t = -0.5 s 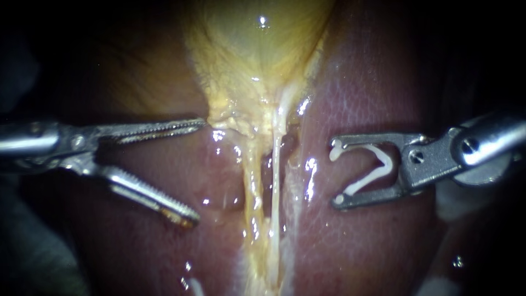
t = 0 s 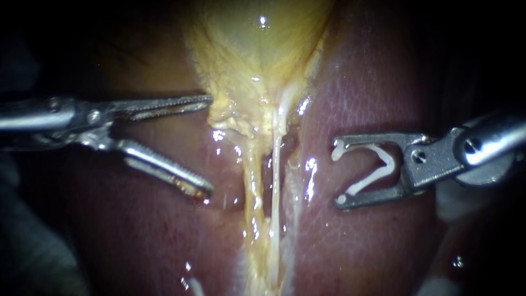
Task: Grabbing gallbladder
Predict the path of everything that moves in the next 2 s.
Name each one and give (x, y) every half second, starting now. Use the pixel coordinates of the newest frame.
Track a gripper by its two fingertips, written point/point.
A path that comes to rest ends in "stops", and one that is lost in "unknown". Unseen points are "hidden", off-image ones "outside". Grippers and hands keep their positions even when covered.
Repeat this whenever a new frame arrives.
left gripper: (211, 99)/(210, 194) (239, 98)/(240, 158) (245, 111)/(246, 137) (240, 111)/(240, 129) (236, 104)/(231, 115)

